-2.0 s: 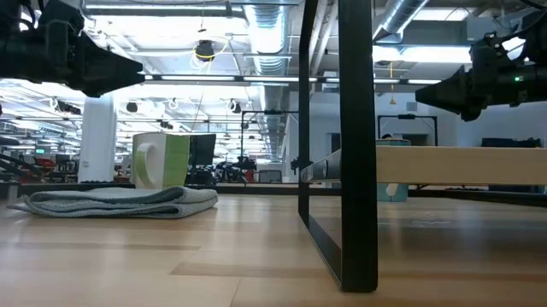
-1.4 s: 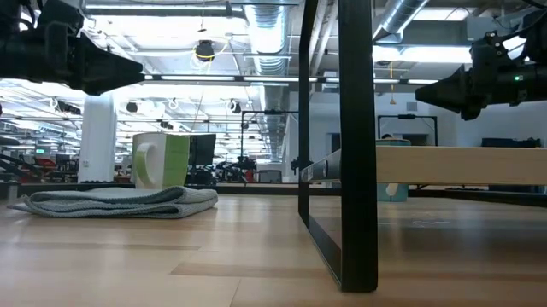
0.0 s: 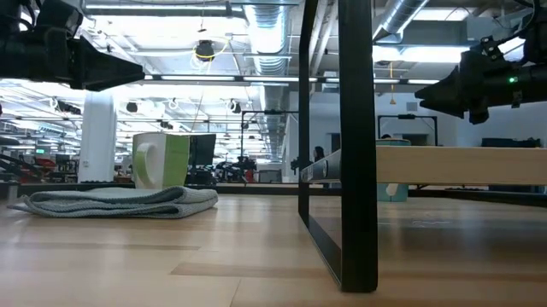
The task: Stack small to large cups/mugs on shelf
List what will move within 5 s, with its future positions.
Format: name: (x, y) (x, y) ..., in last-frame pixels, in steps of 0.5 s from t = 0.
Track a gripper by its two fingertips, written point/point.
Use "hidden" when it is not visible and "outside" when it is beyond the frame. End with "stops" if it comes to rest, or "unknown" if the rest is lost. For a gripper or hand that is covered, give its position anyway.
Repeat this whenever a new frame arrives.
teal mug with white handle: (387, 171) (387, 171) (387, 171) (387, 171) (387, 171) (387, 171) (387, 171) (385, 171) (384, 166) (395, 146) (426, 115)
robot's right gripper: (412, 102)/(418, 112) (423, 51)/(428, 64) (398, 47)/(404, 55) (389, 108)/(395, 110) (384, 125)/(393, 128) (381, 154)/(385, 155) (376, 165)/(377, 164) (374, 162)/(374, 162) (376, 163)/(376, 163) (378, 147)/(377, 147) (408, 112)/(407, 113)

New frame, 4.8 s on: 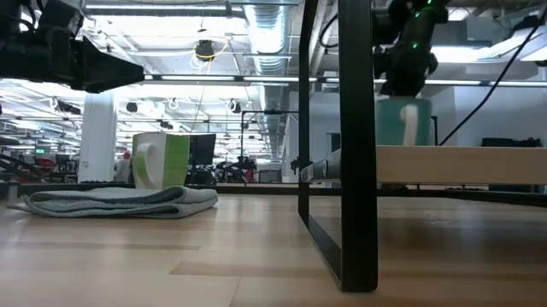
teal mug with white handle: (402, 134) (466, 88) (528, 56) hidden hidden hidden hidden hidden hidden hidden hidden
robot's right gripper: (391, 127)/(390, 128) (447, 90)/(446, 91) (526, 55)/(523, 58) outside outside outside outside outside outside outside outside

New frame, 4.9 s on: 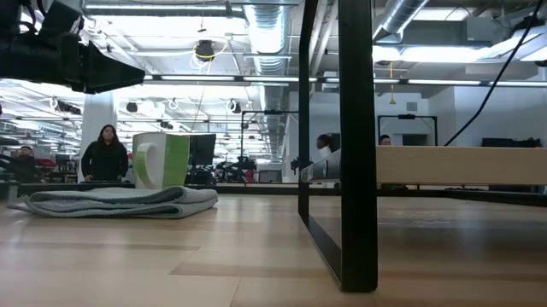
robot's left gripper: (141, 81)/(142, 77) (141, 81)/(142, 78) (141, 80)/(142, 77) (141, 80)/(142, 77) (141, 80)/(142, 77) (140, 84)/(143, 74) (132, 69)/(130, 55) (148, 65)/(148, 48) (165, 95)/(168, 88) (159, 130)/(164, 124) (156, 165)/(157, 160)
robot's right gripper: outside outside outside (392, 5)/(397, 13) (350, 55)/(353, 63) (338, 90)/(340, 97) (339, 92)/(342, 99) (340, 93)/(343, 99) (342, 99)/(344, 105) stops

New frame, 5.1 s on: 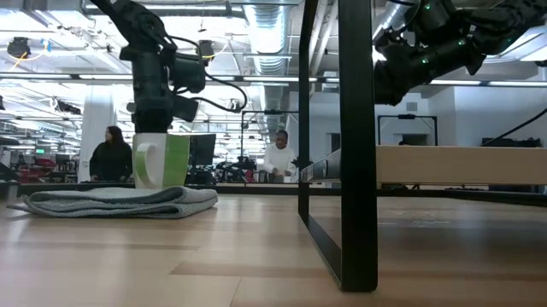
green and white mug: (161, 166) (161, 166) (161, 166) (161, 166) (162, 167) (170, 167) (206, 142) (249, 83) (298, 86) (341, 114) (354, 146)
robot's left gripper: (155, 165)/(156, 162) (165, 158)/(166, 155) (167, 156)/(171, 152) (169, 156)/(170, 152) (167, 155)/(166, 154) (168, 155)/(168, 155) (199, 139)/(199, 139) (245, 76)/(245, 76) (284, 87)/(284, 87) (337, 109)/(337, 109) (336, 138)/(336, 138)
robot's right gripper: (343, 102)/(345, 108) (343, 103)/(345, 109) (345, 107)/(347, 112) (345, 107)/(347, 112) (346, 108)/(347, 114) (346, 108)/(347, 114) (346, 110)/(348, 115) (349, 115)/(352, 121) (380, 109)/(383, 117) (408, 101)/(410, 110) (410, 96)/(411, 105)

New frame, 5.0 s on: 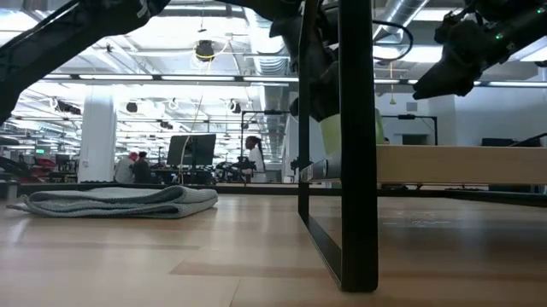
green and white mug: (354, 146) (352, 161) (353, 167) stops
robot's left gripper: (336, 138)/(336, 138) (330, 155)/(330, 155) (334, 157)/(338, 156) (336, 156)/(341, 155) (339, 153)/(351, 148) (327, 111)/(342, 100) (292, 9)/(302, 4) (238, 14)/(247, 5) (197, 49)/(201, 40) (179, 79)/(180, 75) (171, 93)/(171, 87)
robot's right gripper: (410, 96)/(411, 105) (411, 96)/(411, 105) (411, 96)/(411, 105) (411, 96)/(411, 105) (411, 96)/(411, 105) (411, 96)/(411, 105) (411, 97)/(411, 105) (411, 97)/(411, 106) (411, 97)/(411, 105) (391, 103)/(389, 111) (359, 99)/(353, 105)

